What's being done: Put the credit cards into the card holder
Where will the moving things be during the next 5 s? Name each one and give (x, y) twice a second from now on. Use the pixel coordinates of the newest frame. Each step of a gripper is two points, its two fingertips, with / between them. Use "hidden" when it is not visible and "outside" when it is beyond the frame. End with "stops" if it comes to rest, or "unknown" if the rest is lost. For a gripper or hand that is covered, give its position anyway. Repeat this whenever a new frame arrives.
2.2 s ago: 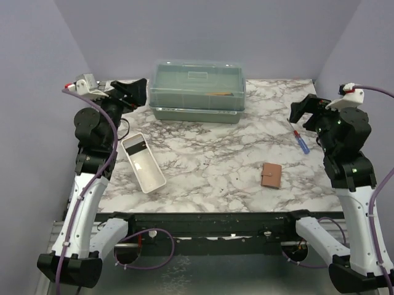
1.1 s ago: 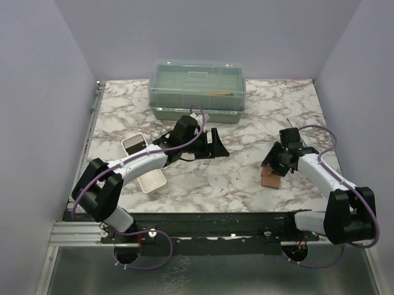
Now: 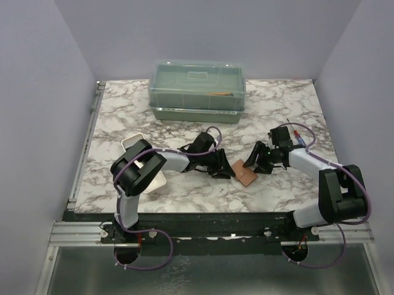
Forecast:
brown leather card holder: (244, 173) (235, 173) (233, 167) stops
robot's left gripper: (231, 176)/(235, 174) (225, 169)/(228, 167) (223, 169)/(231, 168) (229, 165)/(235, 165) (232, 164)/(232, 164) (222, 160)/(222, 160) (229, 159)/(229, 159) (221, 159)/(221, 159) (211, 162)/(211, 162) (211, 164)/(211, 164) (214, 158)/(214, 158)
robot's right gripper: (244, 165)/(254, 171) (239, 176)/(243, 179) (238, 172)/(238, 172) (239, 171)/(239, 171) (241, 171)/(241, 171) (238, 164)/(249, 169) (231, 158)/(245, 162) (238, 164)/(245, 165) (243, 169)/(245, 169) (238, 159)/(255, 162) (230, 157)/(247, 158)

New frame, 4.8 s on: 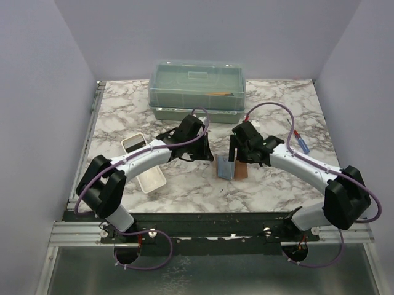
robot's right gripper: (231, 157)/(249, 158) (224, 159)/(234, 160) (222, 163)/(231, 163) (224, 164)/(231, 164) (234, 162)/(245, 163) (222, 162)/(233, 162) (222, 164)/(230, 164) (227, 165)/(234, 165) (245, 165)/(259, 167) (231, 165)/(245, 167) (229, 164)/(243, 166)

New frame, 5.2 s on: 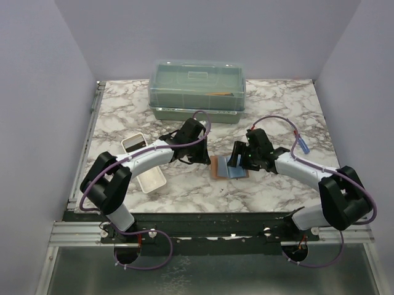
robot's left gripper: (210, 163)/(210, 163) (210, 164)/(210, 164) (209, 164)/(209, 164) (208, 165)/(208, 165) (208, 166)/(208, 166) (208, 166)/(208, 166) (209, 166)/(209, 166) (204, 166)/(210, 166) (217, 162)/(217, 162) (214, 172)/(214, 172) (215, 172)/(215, 172)
robot's right gripper: (228, 164)/(243, 167) (214, 164)/(224, 167) (226, 159)/(241, 162) (229, 167)/(243, 169) (230, 166)/(241, 168) (228, 166)/(239, 168) (210, 164)/(217, 167) (227, 162)/(240, 165) (230, 168)/(242, 170) (229, 167)/(240, 169) (221, 165)/(231, 167)

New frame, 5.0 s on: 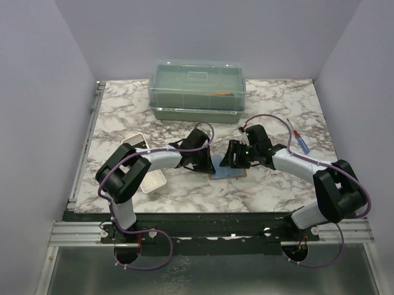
robot's left gripper: (215, 172)/(215, 172) (206, 168)/(207, 168) (210, 164)/(211, 164) (221, 166)/(221, 166) (212, 172)/(212, 172) (211, 171)/(211, 171) (211, 171)/(211, 171) (211, 171)/(211, 171) (211, 171)/(211, 171) (211, 171)/(211, 171) (215, 162)/(215, 162)
robot's right gripper: (220, 165)/(230, 167) (220, 160)/(231, 163) (228, 164)/(240, 167) (226, 165)/(238, 167) (217, 167)/(226, 169) (227, 164)/(239, 166) (228, 166)/(240, 169) (221, 163)/(233, 165) (212, 167)/(219, 170) (228, 164)/(242, 168) (233, 170)/(242, 173)

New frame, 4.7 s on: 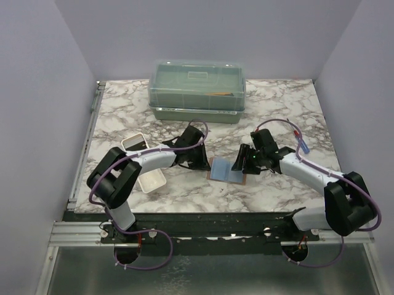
robot's left gripper: (210, 169)/(211, 169) (218, 165)/(218, 165) (214, 172)/(214, 172) (214, 172)/(214, 172) (210, 171)/(210, 171) (202, 166)/(205, 165) (210, 172)/(212, 172) stops
robot's right gripper: (233, 169)/(242, 171) (232, 171)/(241, 173) (230, 170)/(237, 173) (222, 168)/(230, 171) (210, 163)/(216, 168) (216, 158)/(227, 163) (226, 168)/(236, 172) (228, 169)/(239, 173) (225, 169)/(235, 173) (215, 165)/(224, 169) (210, 165)/(217, 169)

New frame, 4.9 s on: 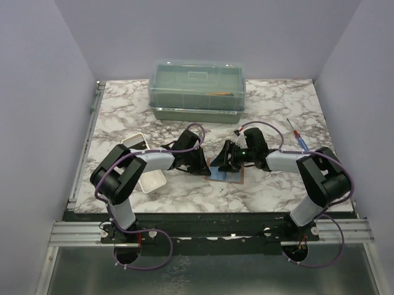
white rectangular tray: (143, 163) (143, 163) (143, 163) (143, 163) (143, 163) (143, 163) (143, 163) (143, 163) (148, 160) (154, 154) (160, 148)
robot's left gripper: (210, 174)/(210, 173) (202, 170)/(203, 170) (197, 171)/(199, 171) (202, 171)/(206, 170) (214, 161)/(216, 161) (170, 141)/(188, 139) (137, 150)/(154, 152) (149, 157)/(160, 153) (157, 151)/(162, 145) (162, 141)/(173, 131) (131, 139)/(150, 136)
robot's right gripper: (211, 164)/(218, 169) (205, 163)/(211, 168) (194, 142)/(201, 146) (224, 165)/(233, 168) (232, 166)/(239, 168) (231, 157)/(238, 157) (224, 159)/(231, 159) stops

